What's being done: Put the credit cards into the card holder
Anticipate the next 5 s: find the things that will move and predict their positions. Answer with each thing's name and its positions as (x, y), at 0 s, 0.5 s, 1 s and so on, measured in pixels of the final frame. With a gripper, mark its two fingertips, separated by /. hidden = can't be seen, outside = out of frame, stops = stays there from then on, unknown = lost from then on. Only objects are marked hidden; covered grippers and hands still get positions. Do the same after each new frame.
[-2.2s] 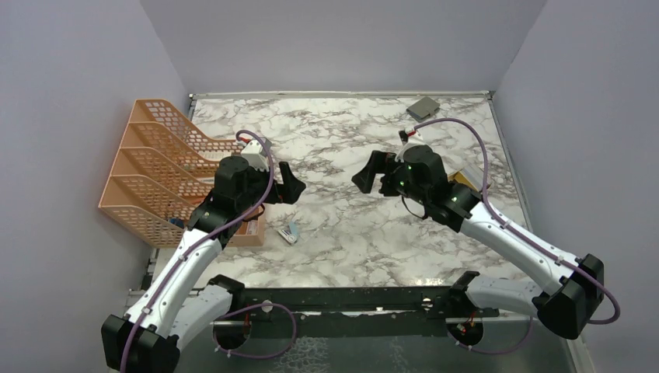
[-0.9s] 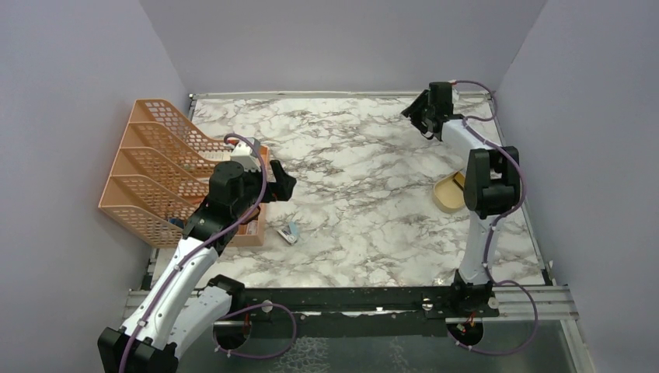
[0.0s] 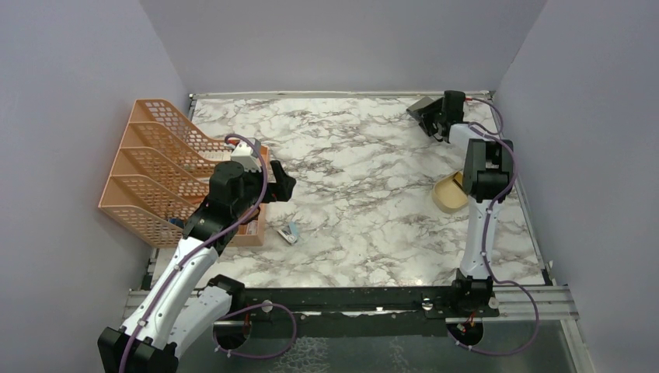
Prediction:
grey card holder with blue lining: (422, 108) (421, 107) (415, 121) (404, 137) (386, 151) (365, 168) (347, 183) (337, 187) (331, 191) (335, 201) (346, 203)
robot's left gripper: (265, 178)/(293, 179) (264, 179)/(293, 180) (265, 179)/(294, 181) (282, 188)/(305, 193) (294, 181)/(314, 192) (301, 165)/(320, 188) (325, 172)/(335, 202) (331, 183)/(336, 211) (334, 197)/(335, 209) (337, 205)/(337, 207) (344, 203)/(345, 204)
robot's right gripper: (416, 113)/(421, 125) (420, 114)/(422, 120) (418, 124)/(419, 126) (411, 147)/(412, 149) (391, 163)/(392, 163) (379, 182)/(380, 183) (359, 192)/(360, 193) (352, 194)/(353, 195) (345, 199)/(345, 201) (346, 203)/(349, 208) (363, 202)/(373, 202)

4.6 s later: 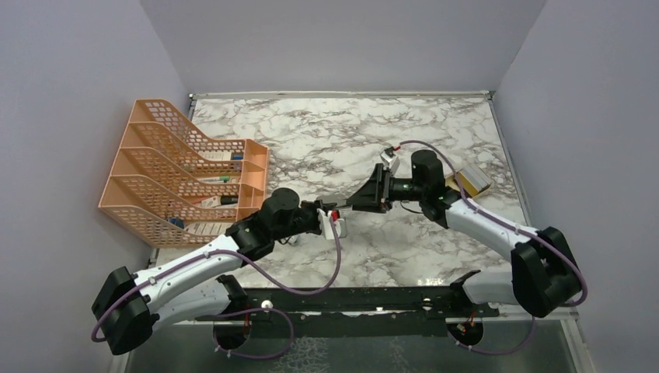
grey card holder with blue lining: (336, 203) (348, 203) (356, 226) (354, 226) (352, 226) (352, 226) (352, 226) (355, 226) (357, 227) (357, 227) (345, 227)
robot's left gripper: (337, 207)/(338, 208) (348, 200)/(349, 201) (358, 214)/(359, 214) (344, 206)/(358, 211) (327, 197)/(344, 204) (286, 180)/(308, 189) (275, 175)/(298, 183) stops
robot's right gripper: (348, 201)/(353, 207) (368, 206)/(378, 203) (374, 214)/(386, 211) (377, 214)/(386, 214) (371, 220)/(378, 221) (349, 219)/(356, 219) (349, 222)/(356, 221) (356, 223)/(363, 221) (358, 223)/(366, 221) (363, 222)/(365, 222) (356, 221)/(358, 221)

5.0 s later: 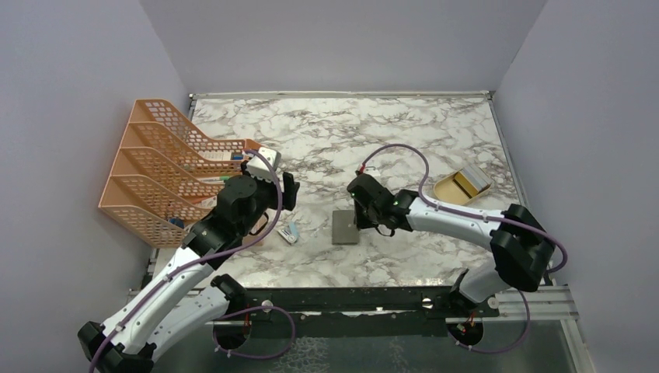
robot's left gripper: (274, 175)/(298, 182) (290, 200)/(310, 202) (299, 209)/(317, 209) (304, 217)/(319, 217) (320, 215)/(335, 215) (320, 214)/(335, 214) (325, 212)/(340, 212) (323, 215)/(339, 214) (328, 217)/(343, 217) (329, 220)/(337, 220) (334, 220)/(334, 220)
robot's right gripper: (356, 221)/(357, 220) (345, 212)/(346, 212) (345, 208)/(347, 208) (380, 210)/(381, 210) (375, 212)/(376, 212) (371, 212)/(372, 212) (361, 210)/(362, 210) (365, 216)/(366, 216) (356, 214)/(357, 214) (358, 216)/(359, 216) (365, 223)/(367, 223)

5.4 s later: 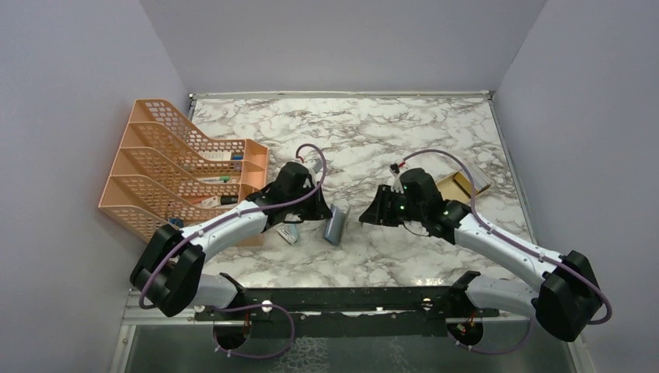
robot's left gripper: (331, 214)/(331, 214) (323, 211)/(323, 211) (322, 211)/(322, 211) (321, 214)/(321, 214) (324, 217)/(324, 217) (323, 217)/(323, 217) (319, 218)/(327, 218) (322, 220)/(328, 220) (327, 221)/(327, 221) (330, 215)/(330, 215) (319, 205)/(319, 205)
robot's right gripper: (360, 218)/(368, 219) (339, 218)/(346, 218) (321, 225)/(328, 225) (328, 232)/(335, 232) (323, 233)/(331, 233) (323, 233)/(330, 234) (328, 233)/(333, 234) (330, 234)/(335, 234) (346, 232)/(353, 232) (339, 221)/(346, 221) (322, 221)/(328, 221)

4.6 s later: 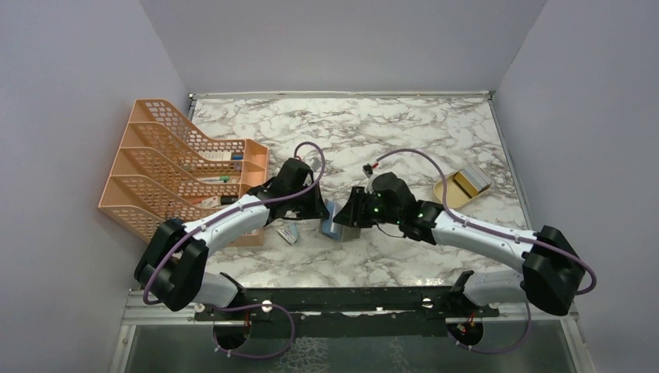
grey card holder with blue lining: (339, 222) (330, 212) (328, 213) (327, 216) (334, 219) (332, 218) stops
tan oval card tray: (461, 188) (461, 188) (461, 188) (461, 188) (461, 188) (461, 188) (461, 188) (461, 188) (461, 188) (452, 188) (439, 189)
gold credit card with black stripe: (465, 183) (465, 183) (465, 183) (465, 183) (465, 183) (465, 183) hidden hidden hidden hidden (442, 186)
robot's left gripper: (329, 215)/(329, 215) (319, 203)/(319, 203) (316, 201)/(317, 201) (315, 209)/(315, 209) stops
robot's right gripper: (335, 219)/(341, 219) (320, 221)/(327, 221) (321, 217)/(327, 217) (330, 219)/(338, 219) (334, 219)/(343, 219) (342, 217)/(353, 214) (384, 182)/(401, 181) (421, 181)/(441, 184) (420, 189)/(436, 191) (404, 186)/(416, 190) (404, 176)/(418, 178)

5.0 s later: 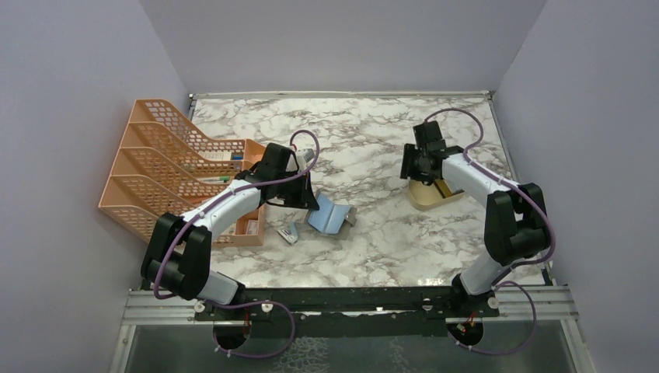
gold credit card with black stripe: (442, 186) (442, 186) (442, 186) (442, 186) (443, 186) (445, 186) (447, 185) (449, 183) (429, 171) (405, 163) (374, 194)
robot's right gripper: (404, 176)/(418, 178) (430, 160)/(445, 156) (439, 176)/(453, 170) (442, 178)/(455, 172) (441, 179)/(456, 173) (446, 177)/(455, 174) (448, 176)/(453, 174) (449, 174)/(451, 173) (434, 159)/(435, 159) (407, 150)/(408, 151) (374, 184)/(375, 184)

